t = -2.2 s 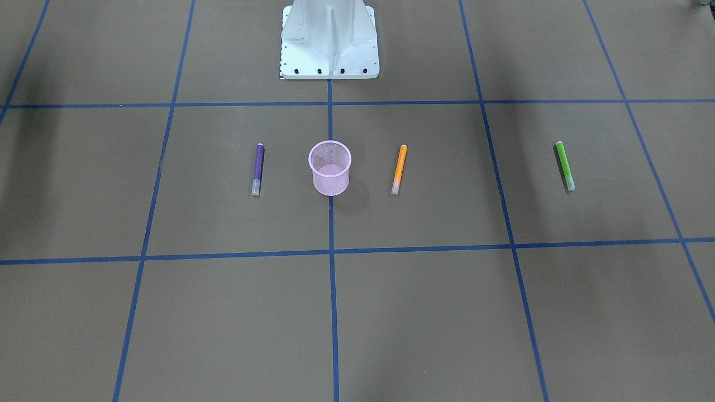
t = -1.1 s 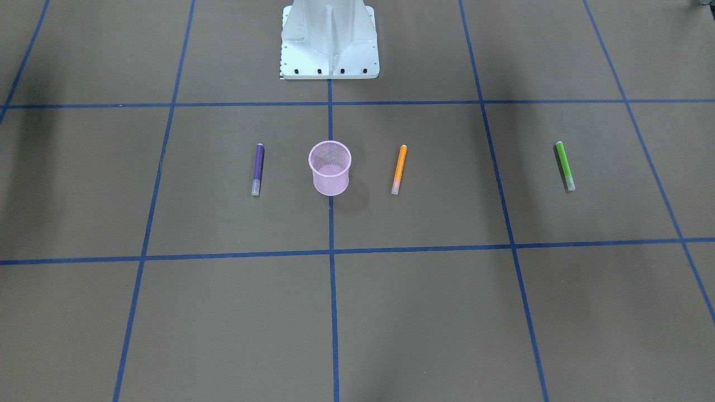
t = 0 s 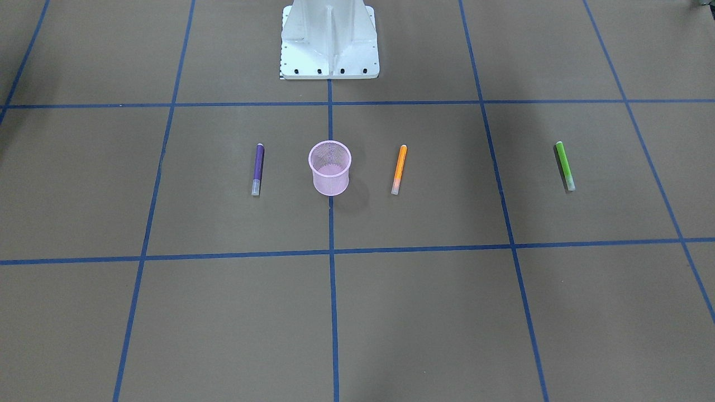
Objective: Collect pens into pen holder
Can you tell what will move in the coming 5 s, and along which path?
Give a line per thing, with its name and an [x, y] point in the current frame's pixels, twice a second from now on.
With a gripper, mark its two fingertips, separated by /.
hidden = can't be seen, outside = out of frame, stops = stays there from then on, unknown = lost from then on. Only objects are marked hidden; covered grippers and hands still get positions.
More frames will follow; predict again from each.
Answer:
yellow pen: hidden hidden hidden hidden hidden hidden hidden hidden hidden [249, 182] [283, 175]
robot's right gripper: outside outside outside outside outside outside outside outside [124, 204]/[116, 206] [280, 181]/[273, 184] [342, 171]/[334, 173]

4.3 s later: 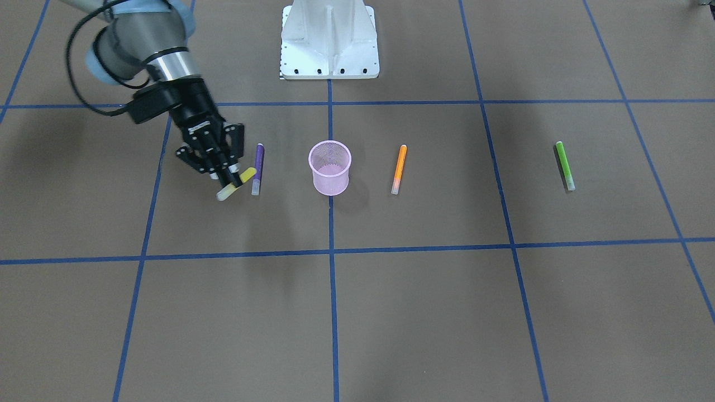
yellow pen: [237, 184] [270, 178] [304, 171] [327, 167] stops
robot's left gripper: outside outside outside outside outside outside/[693, 168] [654, 187]/[615, 177] [618, 181]/[582, 177] [594, 179]/[559, 176] [578, 180]/[559, 177] [569, 178]/[562, 177]
robot's right gripper: [232, 191]/[224, 194] [333, 173]/[325, 175] [339, 169]/[332, 171] [327, 171]/[320, 173] [340, 158]/[306, 167] [303, 188]/[259, 190] [207, 210]/[156, 213] [93, 211]/[35, 224] [78, 211]/[19, 224] stops

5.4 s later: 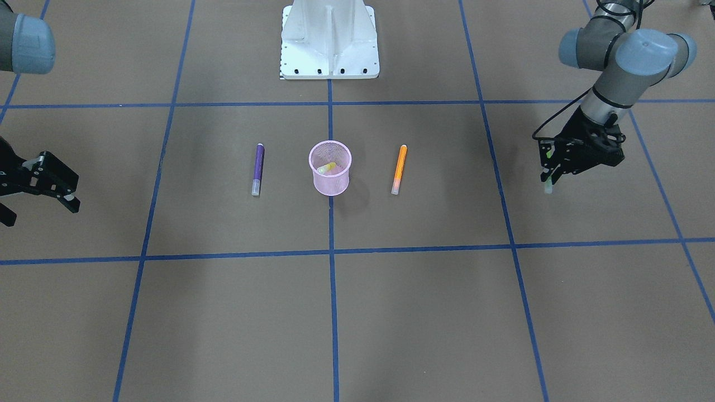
green pen: [550, 171] [463, 159] [377, 147] [337, 143] [334, 146] [330, 149] [328, 154] [328, 161] [329, 168] stops
robot's left gripper: [541, 187]/[534, 184] [444, 192]/[437, 187] [367, 166]/[361, 160] [322, 136]/[317, 130] [326, 146]/[321, 140] [325, 151]/[320, 145] [323, 152]/[317, 145] [328, 155]/[306, 130] [337, 157]/[308, 127] [377, 155]/[342, 131] [457, 161]/[415, 139]
robot's right gripper: [76, 210]/[17, 223] [76, 210]/[16, 223] [77, 210]/[17, 223] [78, 211]/[18, 223] [78, 211]/[18, 224] [77, 211]/[18, 223] [77, 211]/[17, 223] [77, 211]/[17, 224] [80, 210]/[21, 221] [115, 206]/[60, 214] [190, 197]/[141, 201]

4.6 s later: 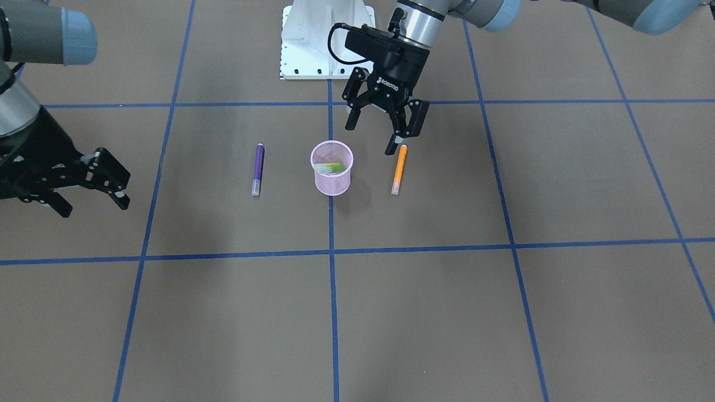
purple pen: [258, 170] [258, 170] [258, 170] [258, 170] [258, 170] [258, 170] [260, 173] [263, 177] [266, 181] [282, 171] [299, 160]
robot's left gripper: [389, 154]/[353, 131] [471, 163]/[428, 142] [509, 169]/[463, 152] [507, 169]/[460, 152] [502, 165]/[455, 149] [500, 163]/[453, 147] [500, 161]/[453, 145] [499, 160]/[452, 145] [497, 163]/[451, 148] [494, 176]/[448, 161] [489, 190]/[445, 175]
robot's right gripper: [127, 207]/[73, 214] [202, 193]/[154, 197] [243, 180]/[200, 183] [263, 184]/[224, 185] [265, 185]/[235, 184] [263, 183]/[241, 182] [264, 181]/[246, 180] [265, 179]/[258, 179] [267, 189]/[259, 189] [280, 172]/[271, 172] [307, 153]/[299, 153]

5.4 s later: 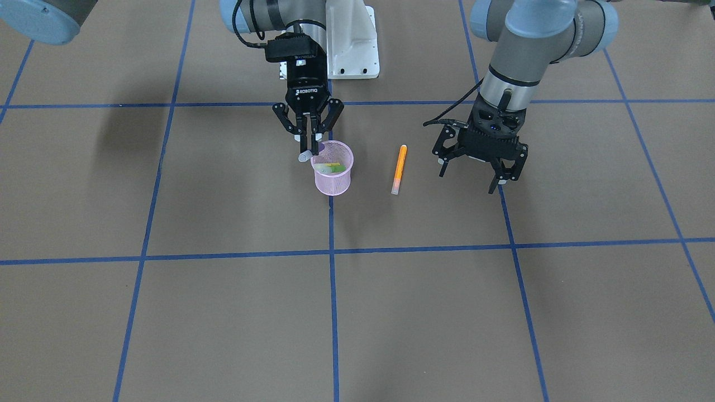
purple pen: [313, 151] [322, 159] [330, 166] stops
orange pen: [399, 170] [399, 170] [399, 170] [399, 170] [399, 170] [398, 170] [396, 170] [395, 169] [393, 169] [385, 166] [366, 157]
robot's left gripper: [488, 190]/[444, 175] [488, 190]/[443, 174] [472, 184]/[430, 168] [436, 167]/[398, 153] [409, 172]/[374, 163] [398, 182]/[378, 176] [402, 186]/[384, 181] [401, 184]/[384, 179] [400, 183]/[385, 178] [392, 177]/[385, 175] [371, 162]/[364, 158]
robot's right gripper: [317, 160]/[309, 161] [333, 158]/[303, 159] [322, 179]/[278, 177] [259, 210]/[212, 205] [189, 220]/[136, 219] [172, 221]/[118, 222] stops

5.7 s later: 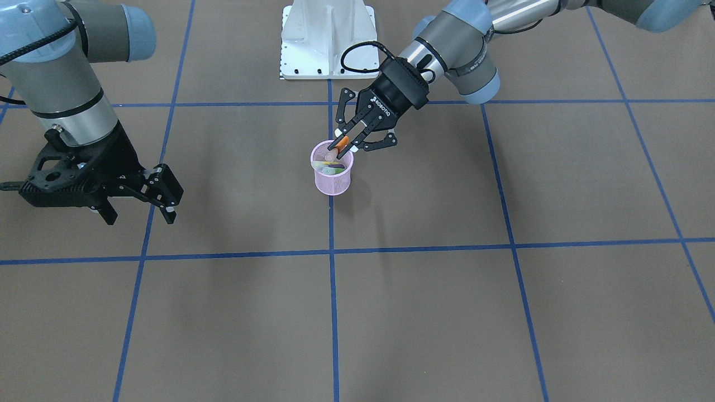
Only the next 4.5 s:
orange pen: [340, 146] [334, 145] [330, 145] [331, 154] [332, 161] stops
robot's left gripper: [338, 158]/[332, 151] [325, 147]/[319, 140] [327, 153]/[321, 147] [325, 162]/[318, 154] [338, 169]/[311, 142] [379, 191]/[347, 164] [475, 231]/[439, 208] [608, 241]/[567, 216] outside/[705, 199] outside
robot's right gripper: [172, 221]/[117, 222] [171, 221]/[117, 222] [171, 221]/[117, 222] [171, 221]/[117, 222] [170, 221]/[115, 222] [129, 225]/[70, 229] [21, 219]/outside outside outside outside

